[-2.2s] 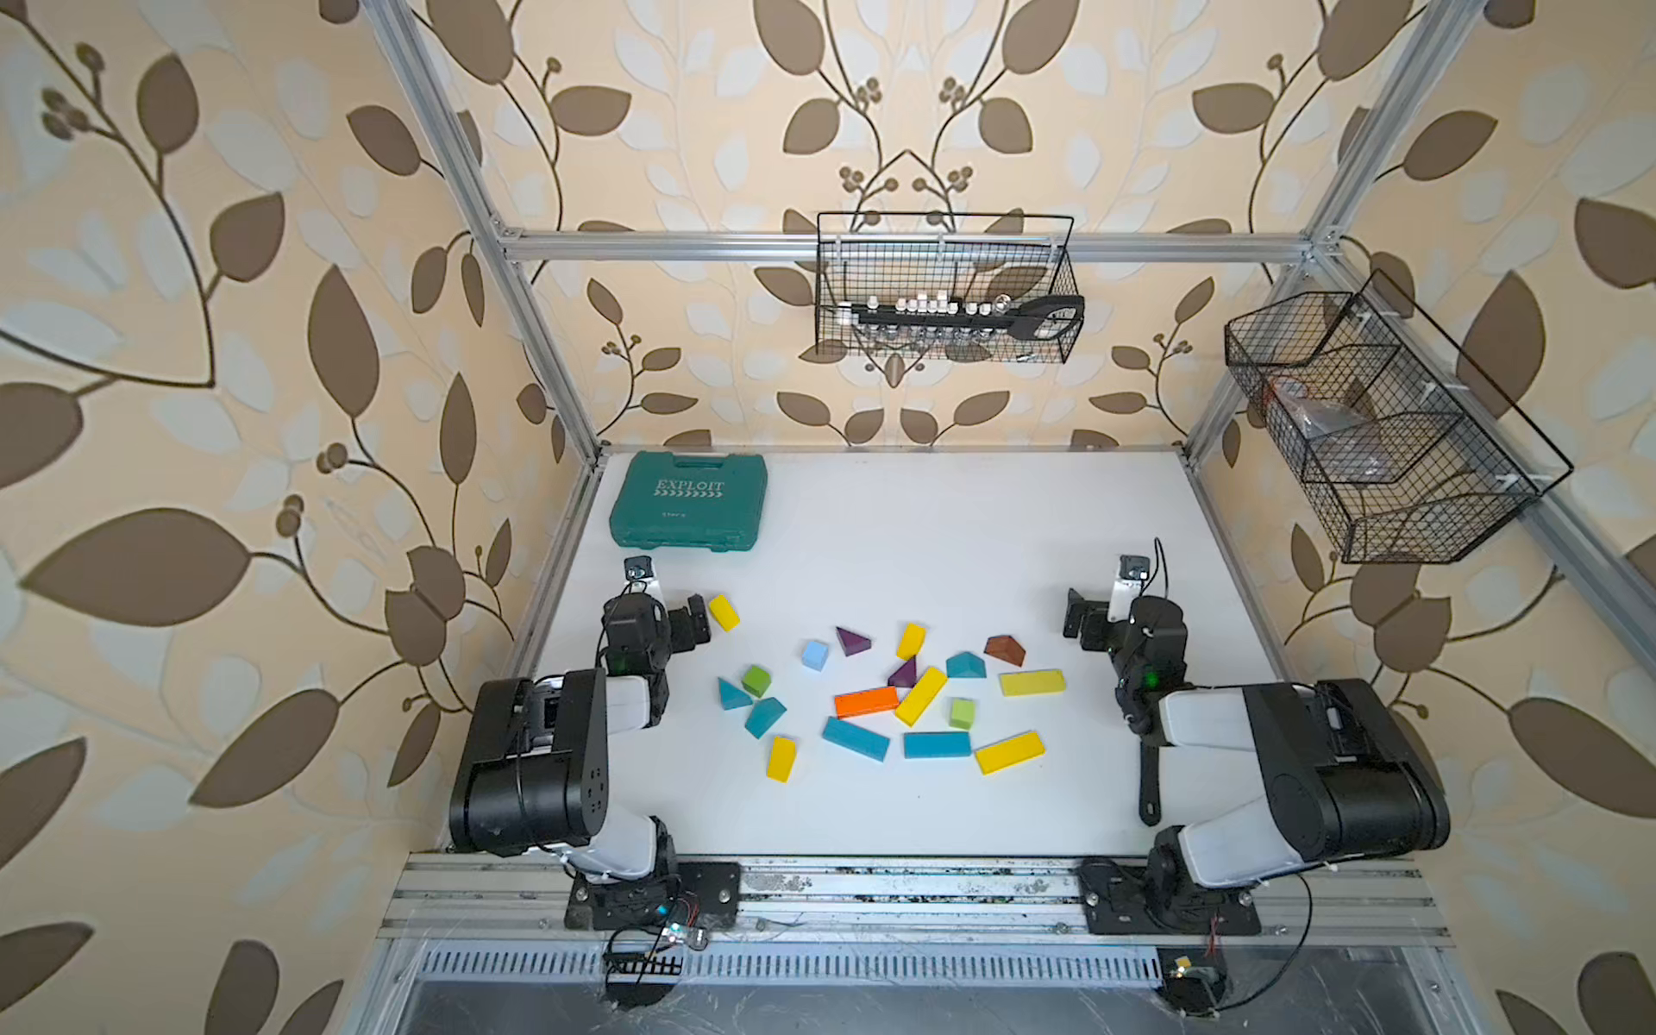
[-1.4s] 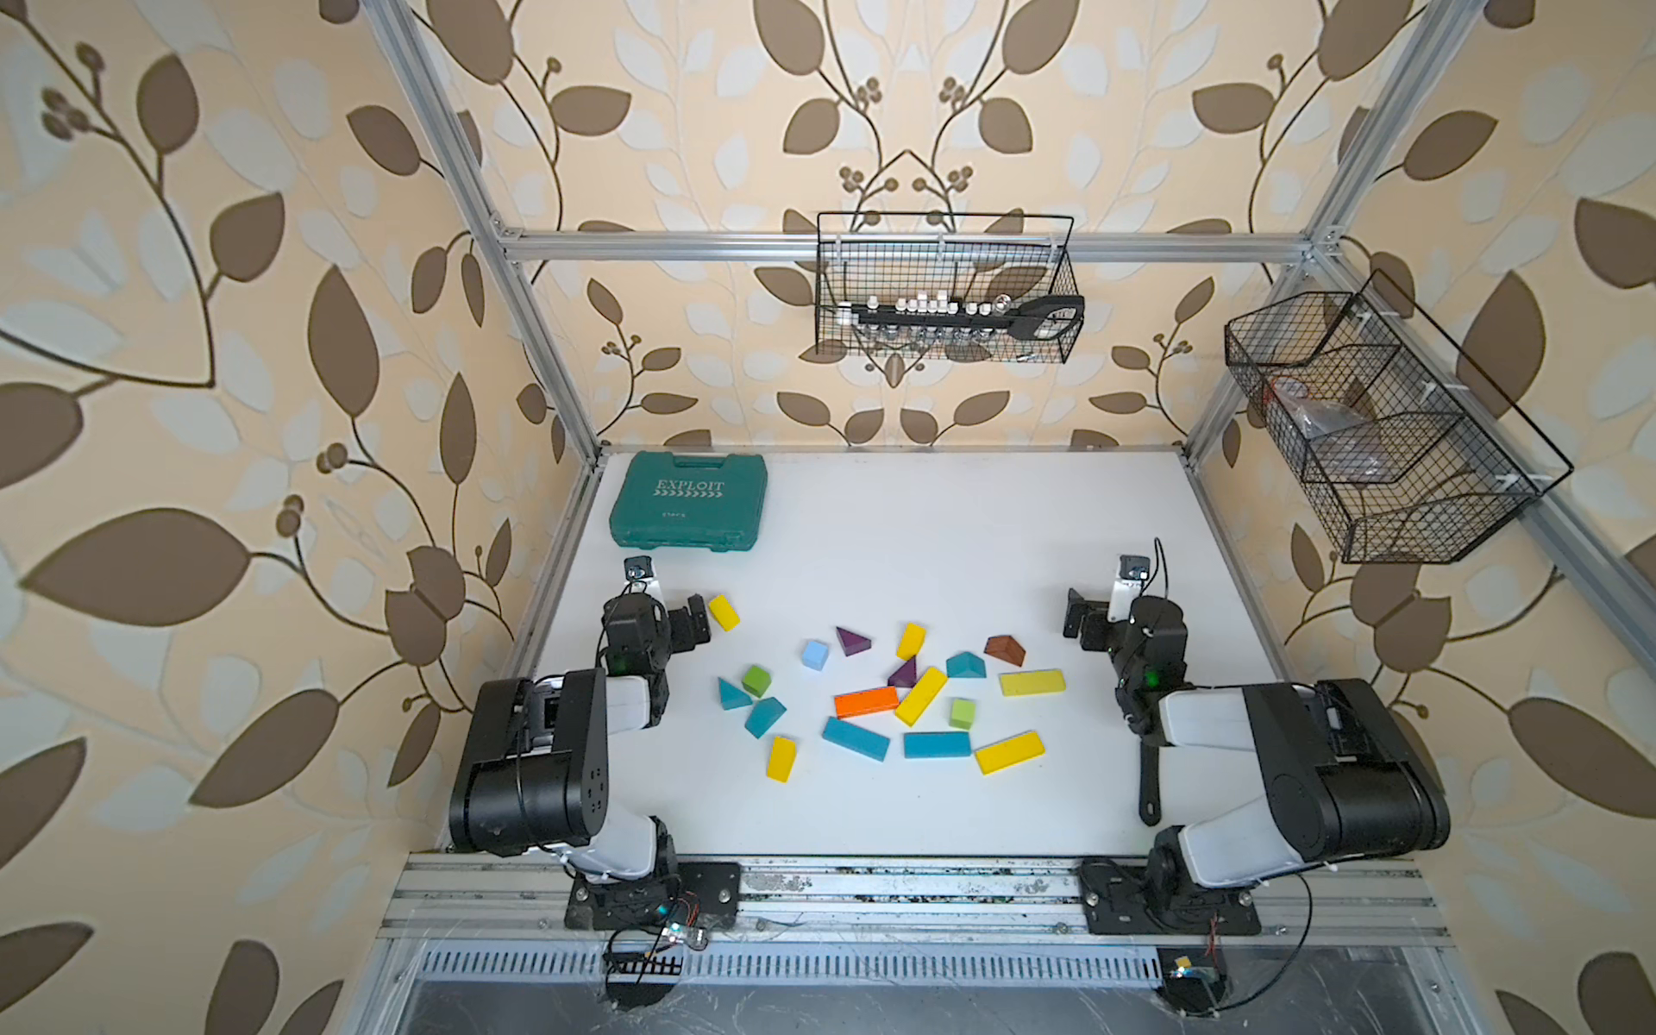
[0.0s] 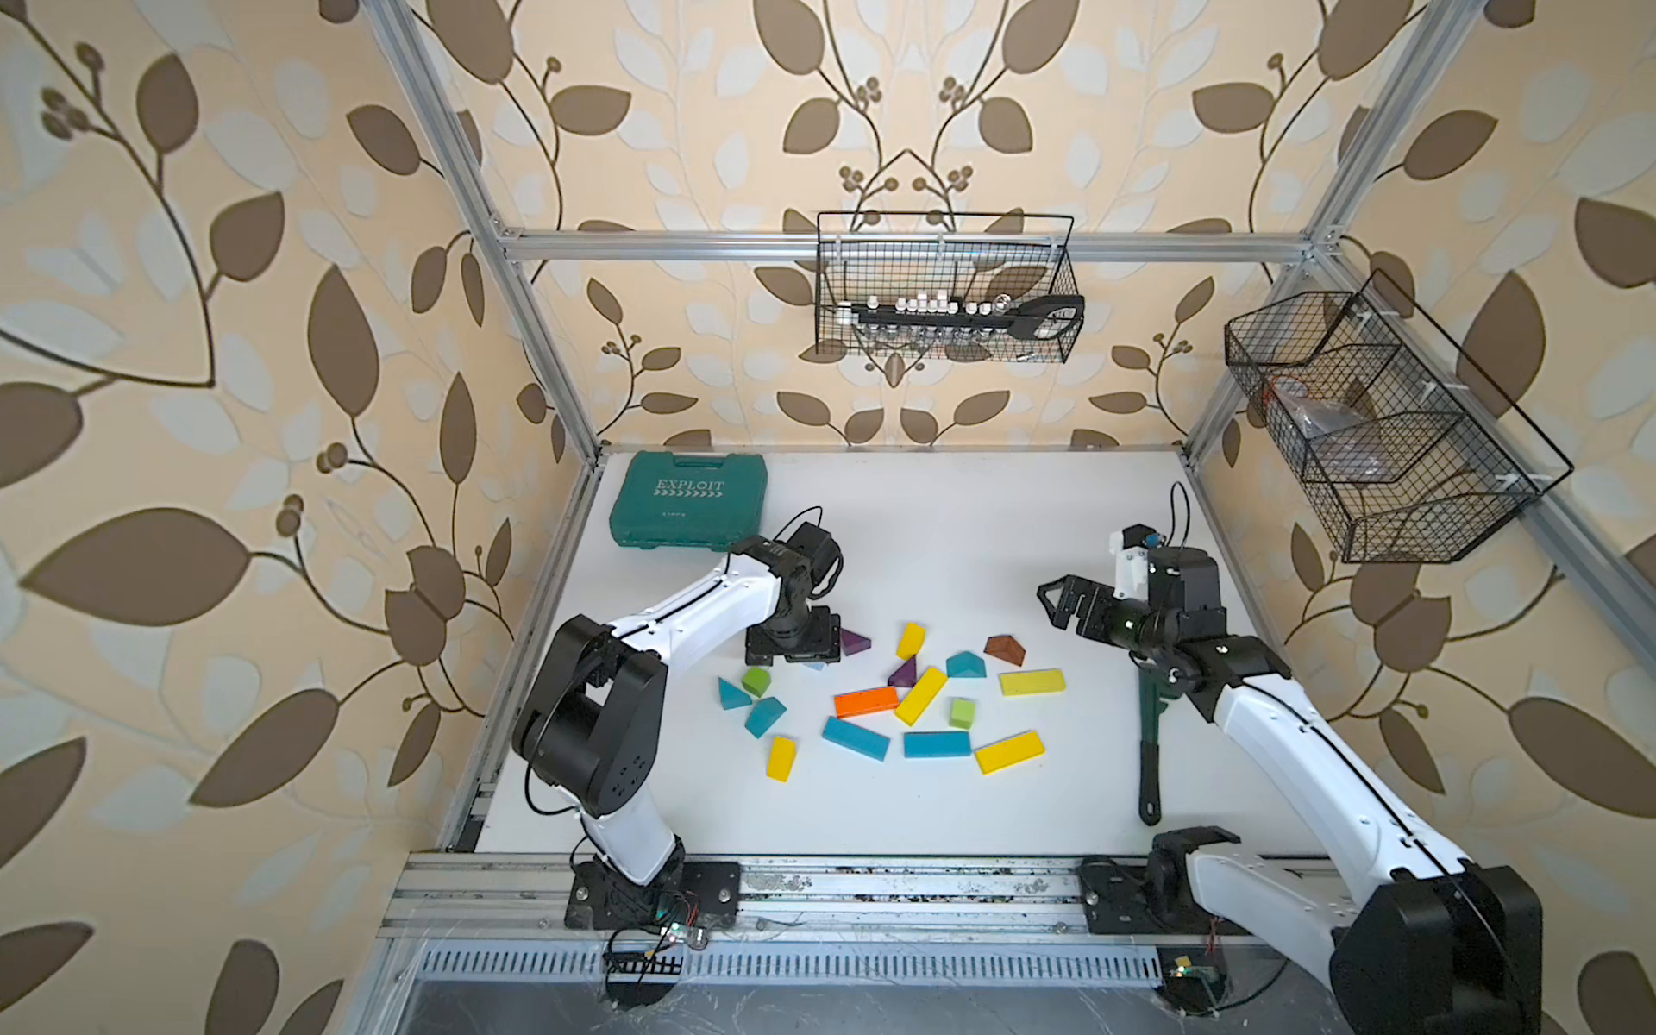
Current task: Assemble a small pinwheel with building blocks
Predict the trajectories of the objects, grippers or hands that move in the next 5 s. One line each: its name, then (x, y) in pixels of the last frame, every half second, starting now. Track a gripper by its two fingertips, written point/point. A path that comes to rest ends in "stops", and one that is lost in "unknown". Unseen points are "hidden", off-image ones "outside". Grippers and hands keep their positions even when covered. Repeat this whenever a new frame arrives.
light blue cube: (812, 652) (812, 656) (807, 645) (787, 616) stops
yellow triangular block: hidden hidden hidden (722, 613) (722, 613) (722, 613) (722, 613) (729, 611) (757, 603) (793, 594) (829, 584)
robot's left gripper: (774, 661)/(828, 659) (795, 663)/(829, 665) (803, 656)/(822, 658) (781, 621)/(799, 621) (770, 621)/(807, 622) (666, 621)/(724, 596) (690, 621)/(733, 601) (716, 612)/(739, 600) (734, 613)/(749, 604) (810, 559)/(820, 550) (846, 574)/(854, 565)
robot's right gripper: (1040, 592)/(1093, 608) (1037, 597)/(1091, 612) (1034, 601)/(1088, 617) (1025, 599)/(1077, 613) (1020, 599)/(1071, 611) (1016, 599)/(1066, 609) (1015, 596)/(1065, 604) (998, 600)/(1044, 602) (922, 652)/(957, 633) (870, 622)/(897, 595) (848, 620)/(866, 571)

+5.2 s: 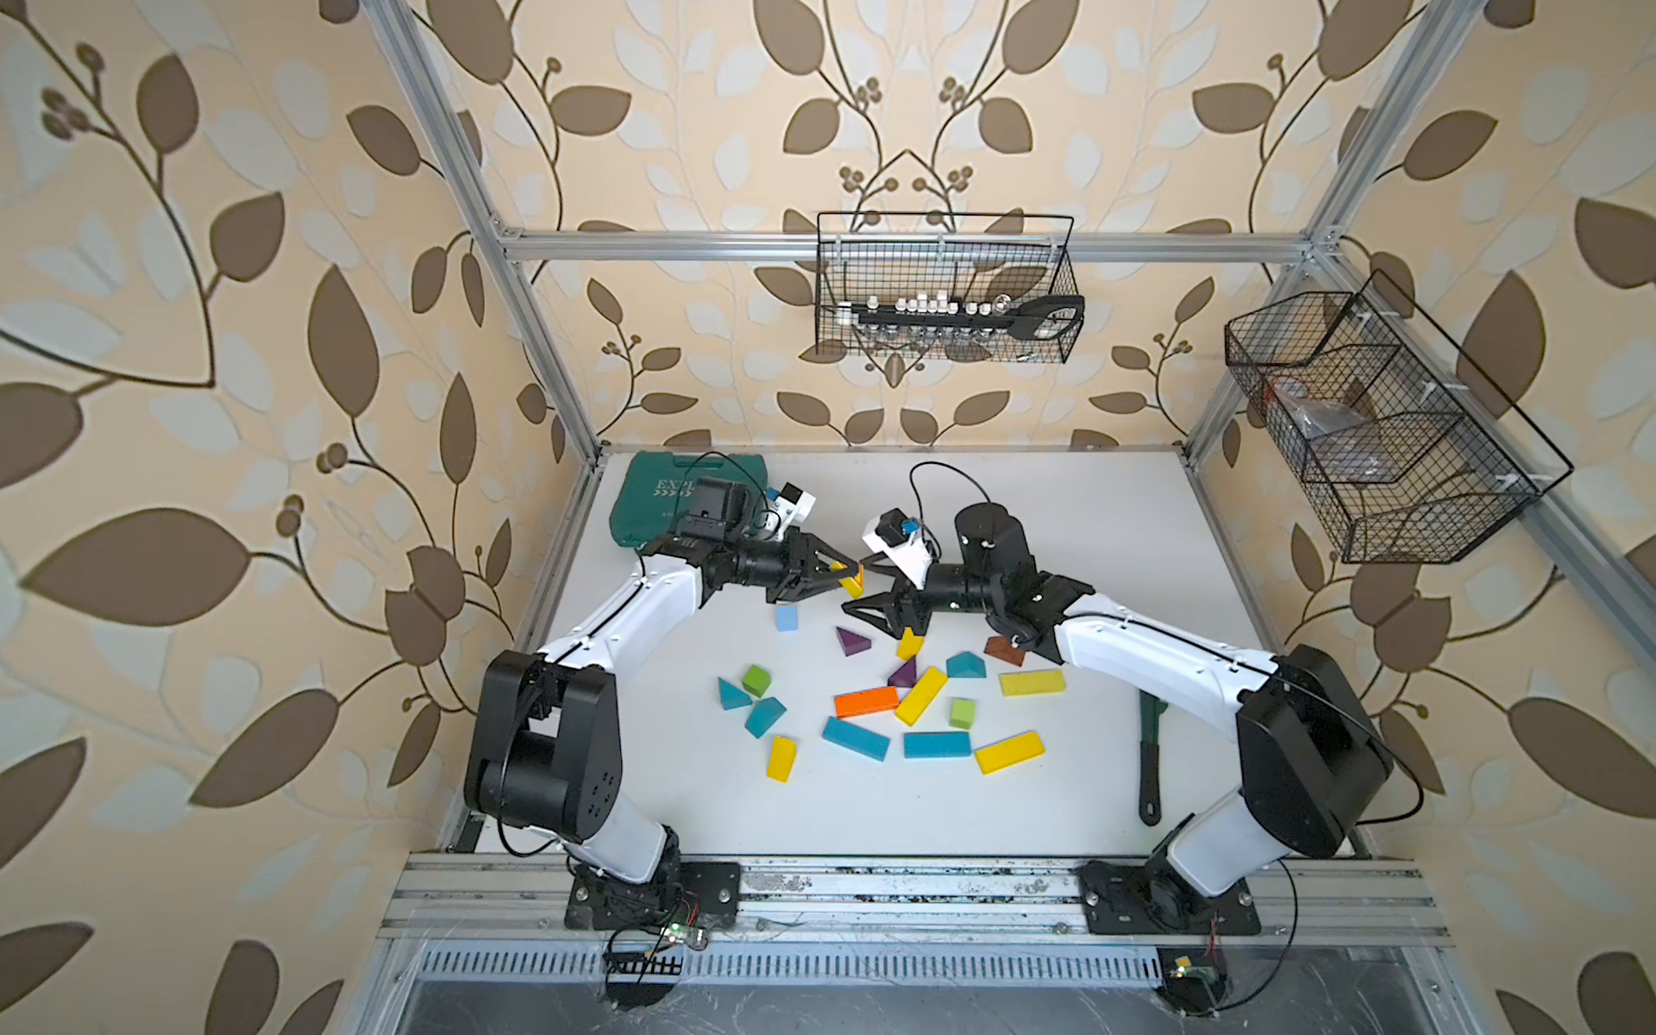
yellow triangular block: (846, 580) (844, 578) (837, 582) (824, 596) (818, 608) hidden hidden hidden (815, 621) hidden hidden
robot's left gripper: (849, 577)/(857, 569) (851, 577)/(859, 569) (841, 582)/(857, 566) (724, 601)/(757, 562) (675, 663)/(719, 624) (671, 668)/(716, 631) (672, 671)/(718, 634) (671, 673)/(719, 634) (672, 681)/(720, 642) (691, 683)/(738, 649) (754, 656)/(799, 636)
robot's right gripper: (844, 608)/(860, 567) (839, 590)/(851, 564) (836, 584)/(845, 568) (823, 615)/(831, 607) (813, 610)/(822, 602) (817, 622)/(827, 614) (811, 619)/(821, 612) (810, 614)/(831, 598) (832, 639)/(857, 614) (843, 664)/(862, 642) (873, 664)/(907, 641)

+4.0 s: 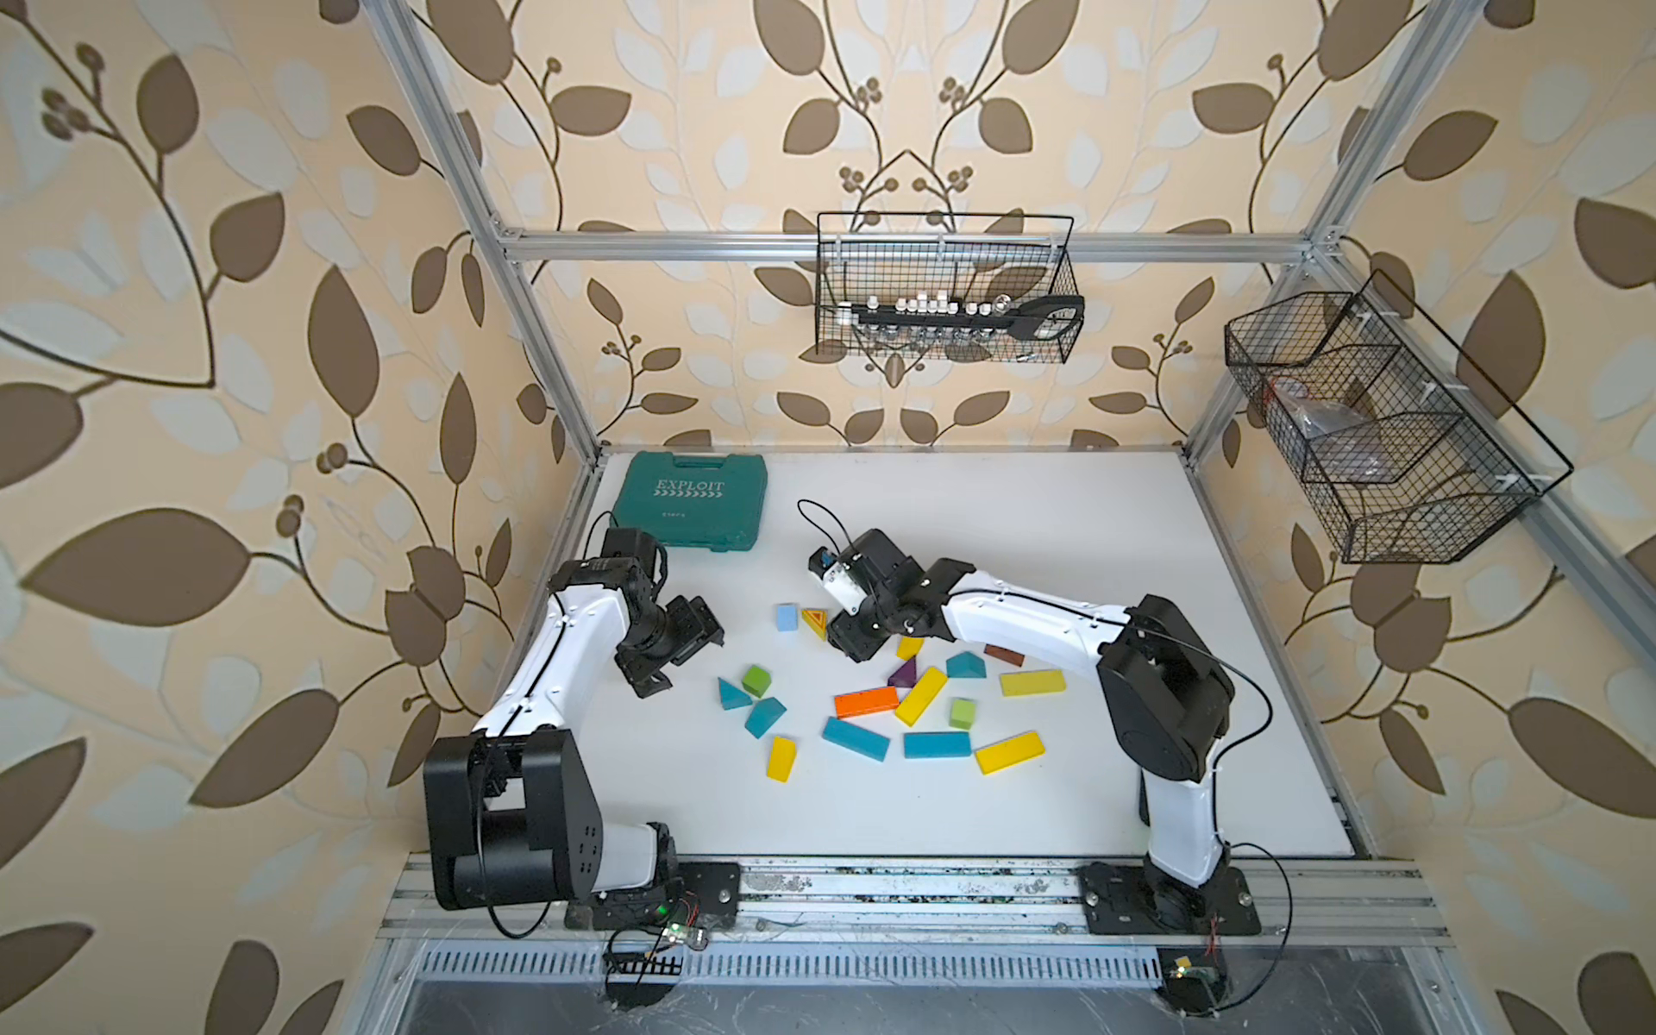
purple triangular block: hidden hidden (846, 647) (846, 647) (846, 647) (846, 645) (833, 609) (781, 570) stops
robot's left gripper: (672, 681)/(720, 642) (691, 683)/(738, 649) (754, 656)/(799, 636) (819, 660)/(856, 648) (831, 657)/(860, 647) (839, 653)/(856, 648) (823, 599)/(842, 598) (768, 571)/(786, 572) (772, 574)/(788, 576) stops
robot's right gripper: (832, 639)/(857, 614) (843, 664)/(862, 642) (873, 664)/(907, 641) (952, 632)/(1007, 620) (967, 636)/(1021, 623) stops

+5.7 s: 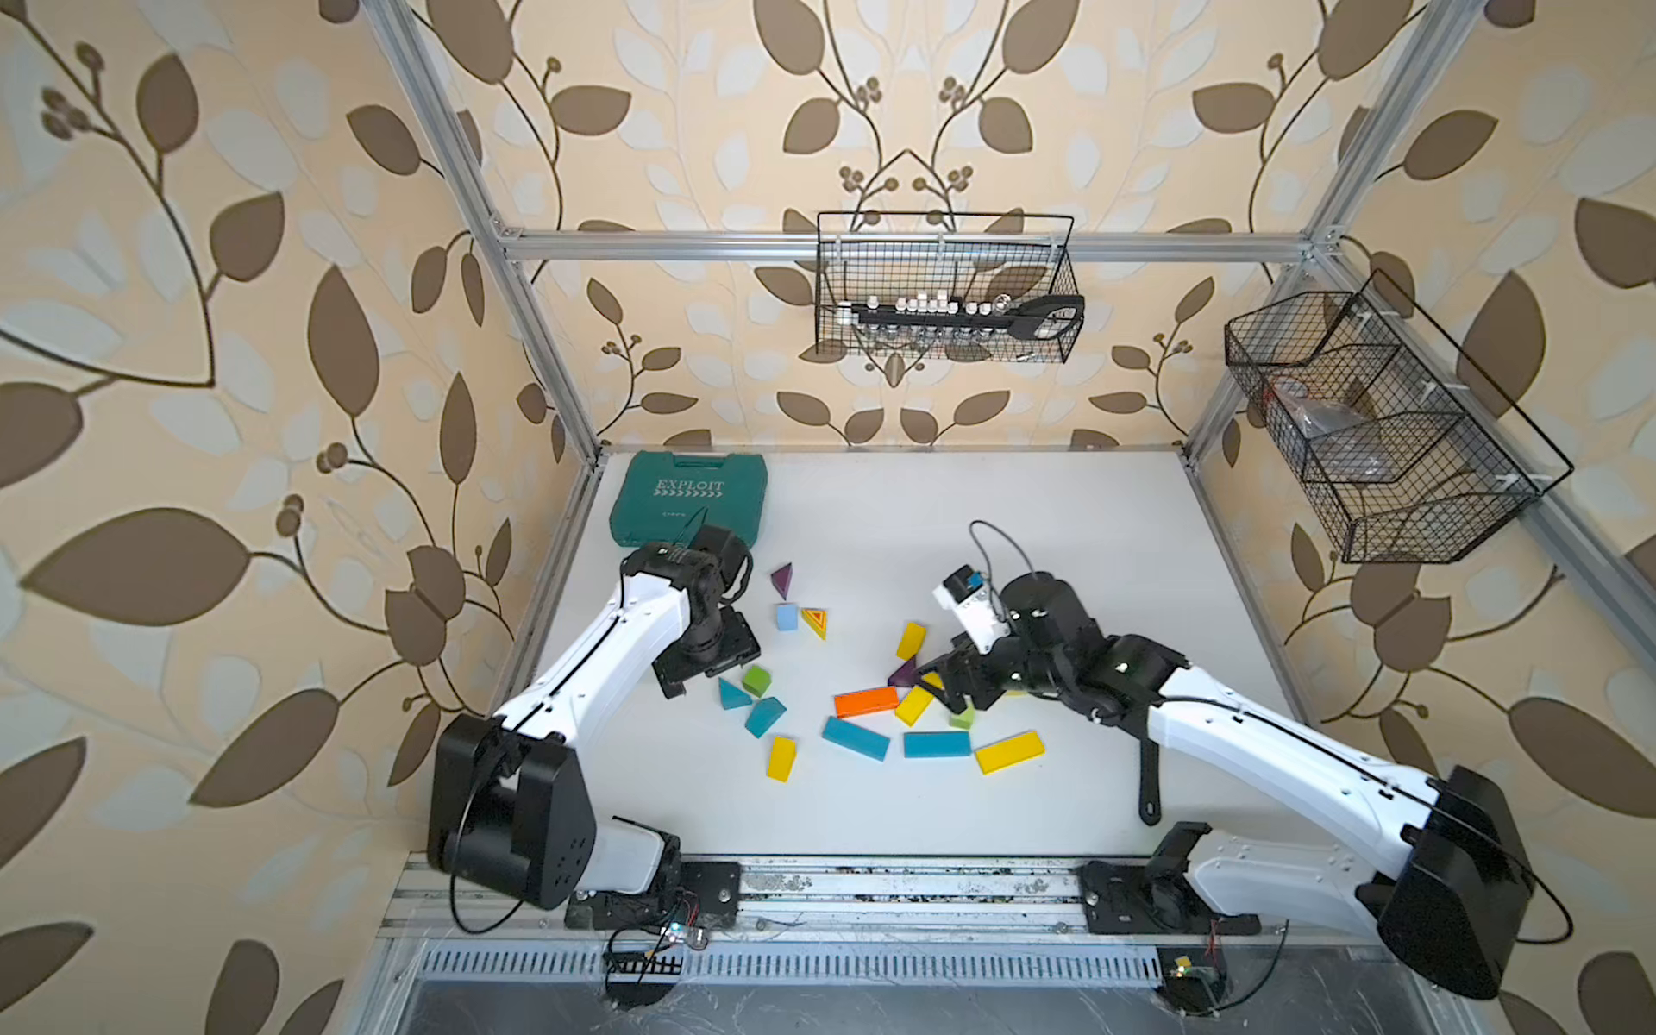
teal triangular block: (732, 693) (732, 693) (732, 693) (732, 693) (732, 693) (735, 689) (736, 687) (733, 690) (734, 688) (740, 662) (748, 631)
robot's left gripper: (685, 686)/(739, 661) (629, 716)/(689, 662) (621, 727)/(678, 671) (645, 730)/(698, 675) (688, 730)/(727, 689) (709, 727)/(740, 693) (714, 712)/(744, 680) (715, 717)/(744, 687) (724, 705)/(741, 688) (733, 675)/(744, 661) (741, 643)/(750, 629)
robot's right gripper: (917, 675)/(955, 645) (786, 709)/(815, 671) (744, 691)/(770, 658) (760, 686)/(770, 672) (840, 699)/(851, 685) (889, 705)/(901, 690) (947, 665)/(962, 656) (972, 631)/(988, 627) (955, 632)/(1001, 621) (961, 620)/(1019, 610) (960, 625)/(1017, 616)

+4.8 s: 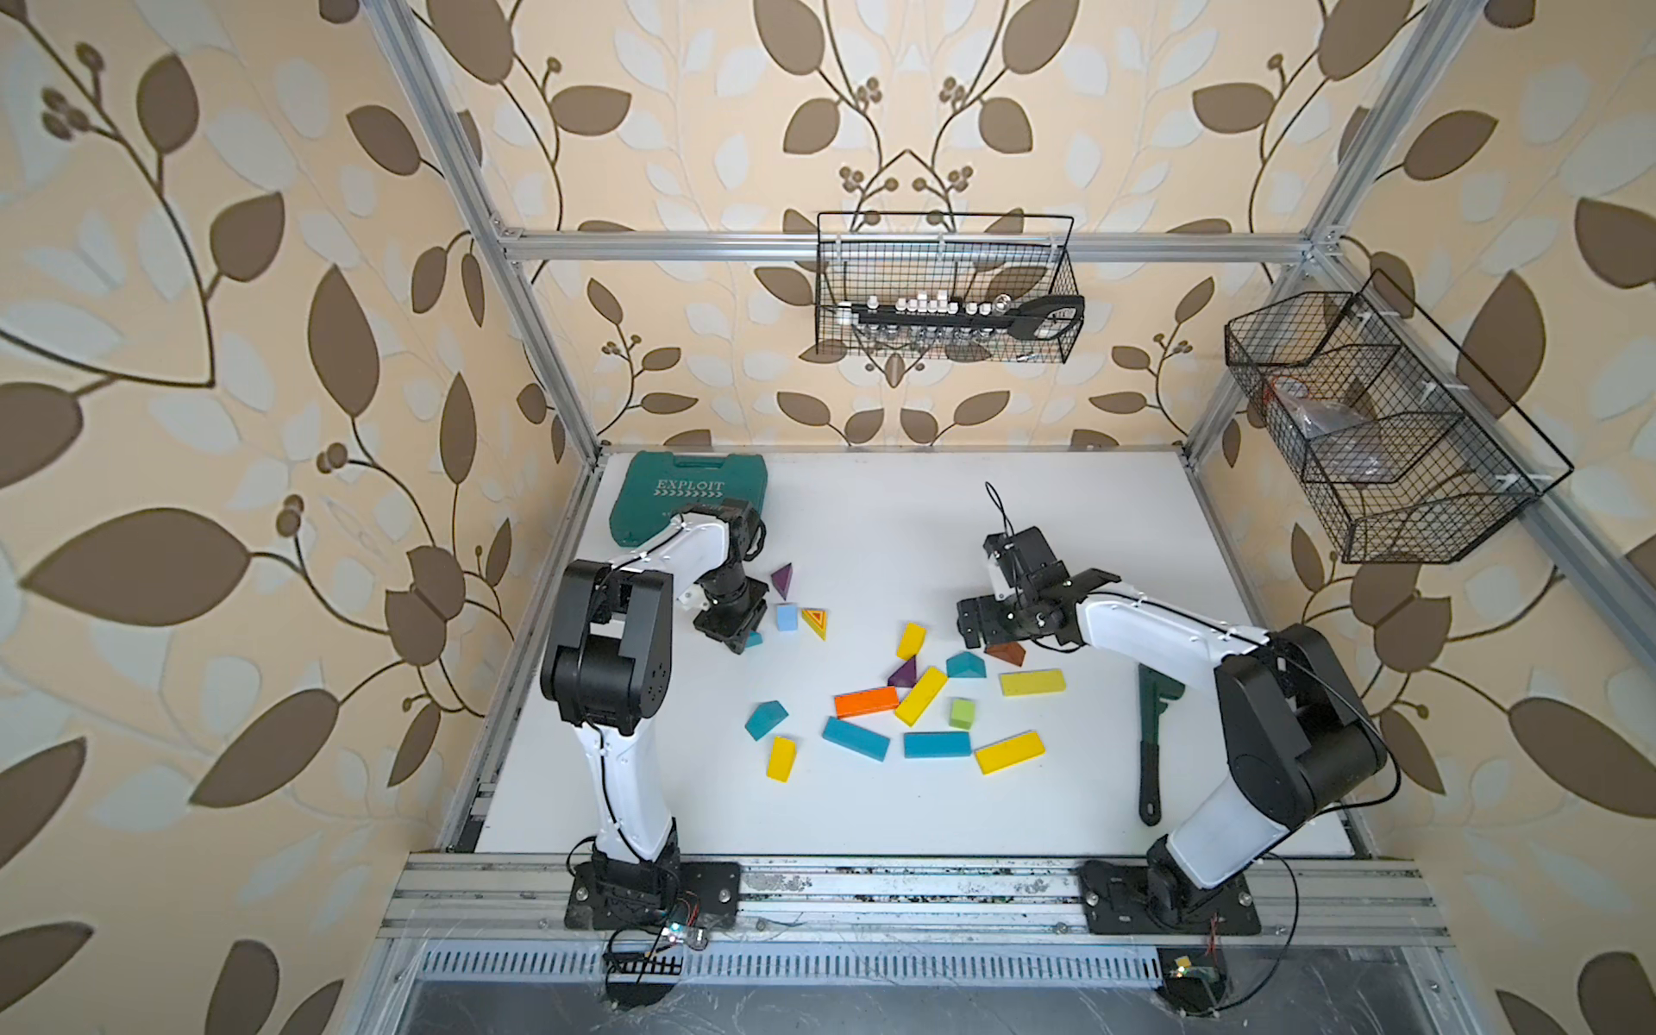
long teal block: (854, 737) (854, 737) (854, 737) (854, 737) (854, 737) (854, 737) (854, 737) hidden hidden (826, 715) (829, 717)
robot's left gripper: (739, 650)/(749, 636) (742, 637)/(751, 624) (747, 630)/(755, 617) (744, 638)/(760, 615) (736, 636)/(767, 597) (705, 658)/(756, 609) (693, 734)/(750, 691) (694, 730)/(747, 692) (709, 724)/(755, 693) (793, 709)/(829, 691) (812, 713)/(835, 700)
robot's right gripper: (961, 627)/(1018, 617) (958, 624)/(1014, 616) (958, 626)/(1014, 617) (957, 626)/(1013, 617) (952, 626)/(1007, 616) (878, 731)/(914, 689) (853, 765)/(878, 725) (830, 728)/(844, 717) (836, 706)/(869, 692) (960, 664)/(998, 659) (981, 657)/(1017, 654)

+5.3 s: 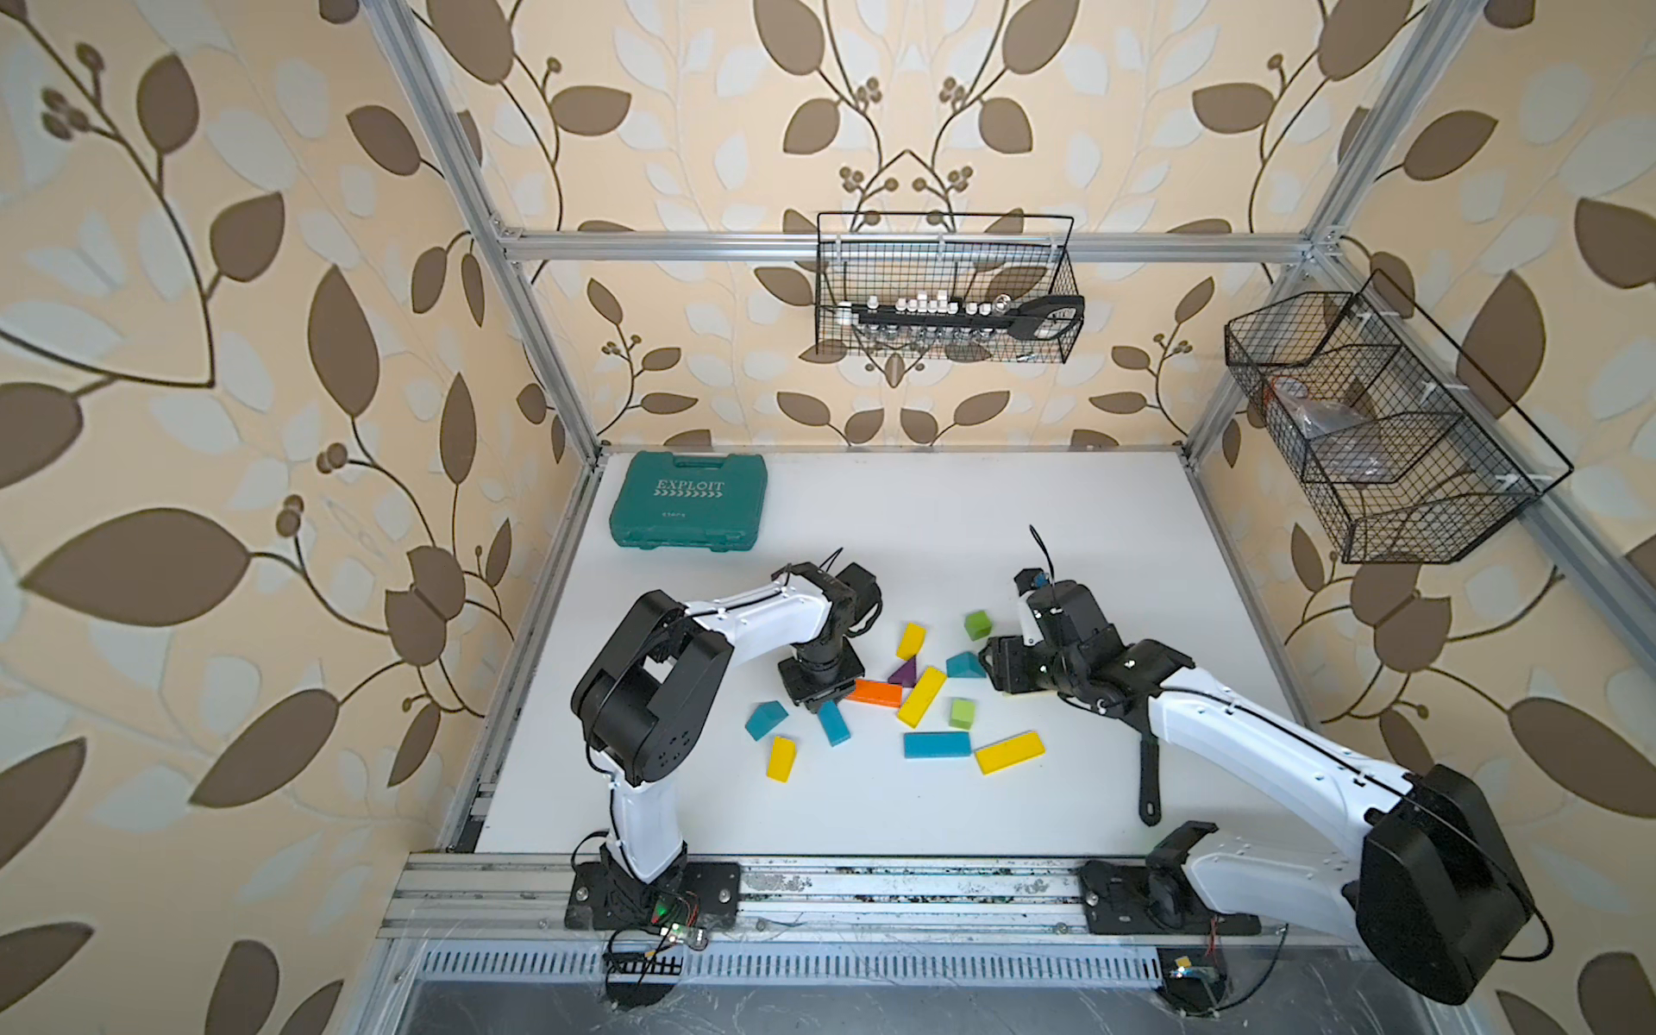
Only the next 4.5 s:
long teal block: (831, 717) (792, 688) (789, 681) (784, 675) (784, 673) (784, 668) (784, 668) (784, 668) hidden hidden
robot's left gripper: (817, 708)/(833, 701) (784, 678)/(801, 675) (781, 668)/(799, 667) (779, 666)/(796, 665) (778, 661)/(795, 660) (772, 657)/(801, 655) (739, 677)/(783, 664) (743, 730)/(783, 717) (772, 738)/(798, 733) (780, 739)/(815, 733)
robot's right gripper: (981, 658)/(1018, 655) (980, 656)/(1017, 653) (980, 657)/(1017, 654) (979, 656)/(1015, 653) (977, 656)/(1013, 653) (969, 650)/(1010, 644) (905, 689)/(941, 665) stops

